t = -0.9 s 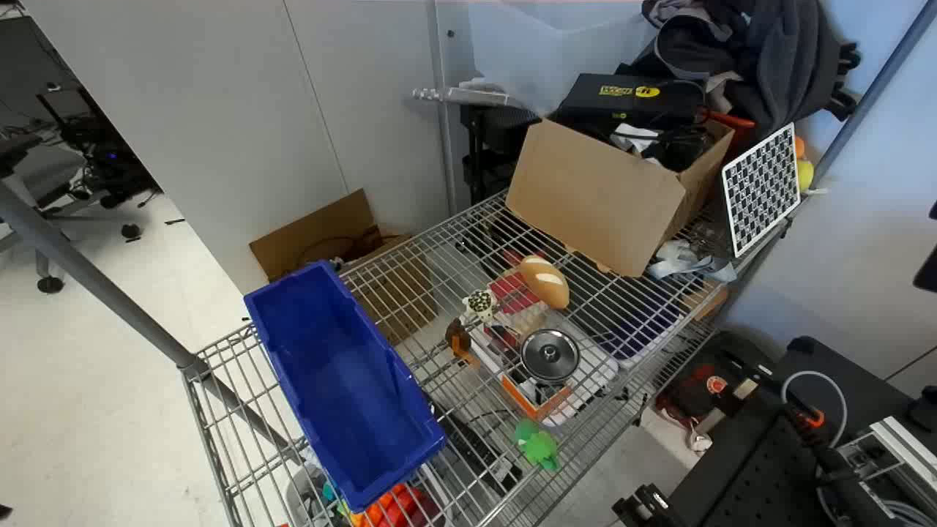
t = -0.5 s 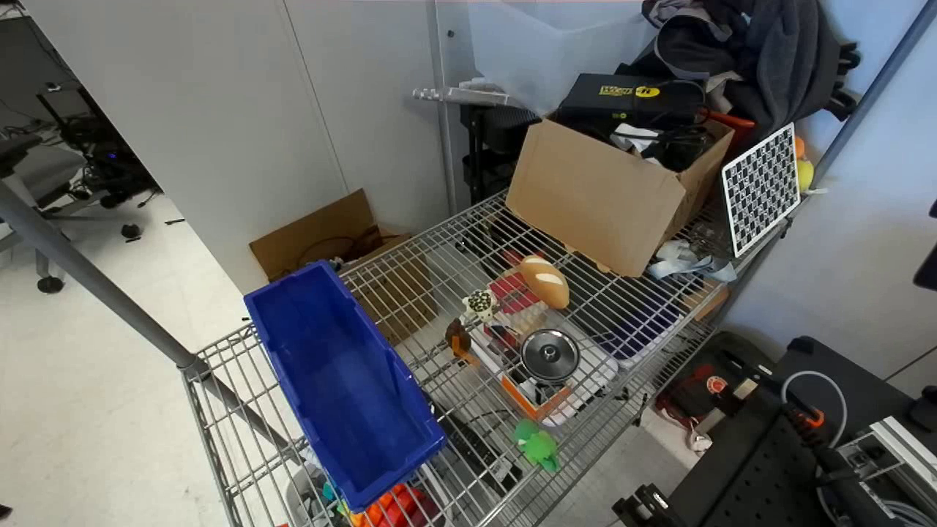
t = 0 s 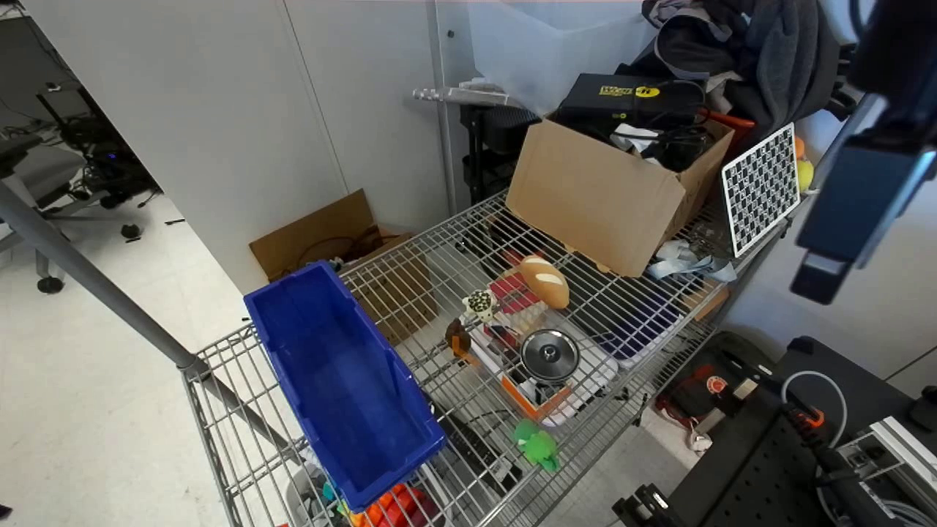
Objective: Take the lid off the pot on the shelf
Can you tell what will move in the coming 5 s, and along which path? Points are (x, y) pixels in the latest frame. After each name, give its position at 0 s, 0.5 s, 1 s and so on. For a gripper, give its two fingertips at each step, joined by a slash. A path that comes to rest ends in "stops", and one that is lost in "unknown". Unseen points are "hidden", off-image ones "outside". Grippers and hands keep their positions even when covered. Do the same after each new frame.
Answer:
steel pot lid with knob: (549, 354) (549, 354) (549, 354) (549, 354) (549, 354) (549, 354) (548, 355) (547, 355) (546, 356) (535, 333) (573, 283)
gripper: (858, 237)/(810, 290) (704, 257)/(646, 291) (631, 282)/(578, 306) (592, 306)/(543, 325) (572, 323)/(525, 343) (569, 332)/(522, 351) (573, 336)/(526, 354) (563, 342)/(530, 355) (548, 345)/(538, 348) (539, 324)/(529, 327) (576, 271)/(565, 272)

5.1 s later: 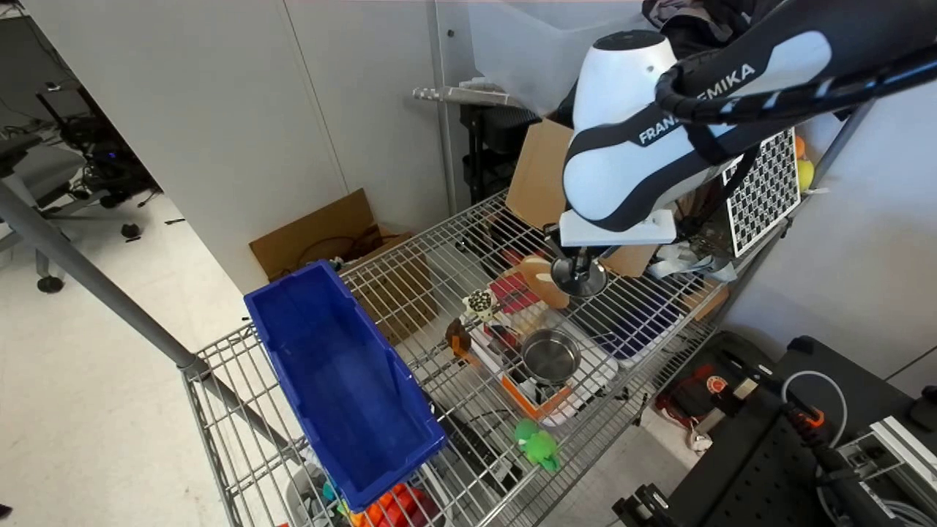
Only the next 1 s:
steel pot lid with knob: (578, 277) (598, 289) (617, 301)
gripper: (585, 267)/(574, 268) (626, 262)/(615, 261) (633, 295)/(623, 295)

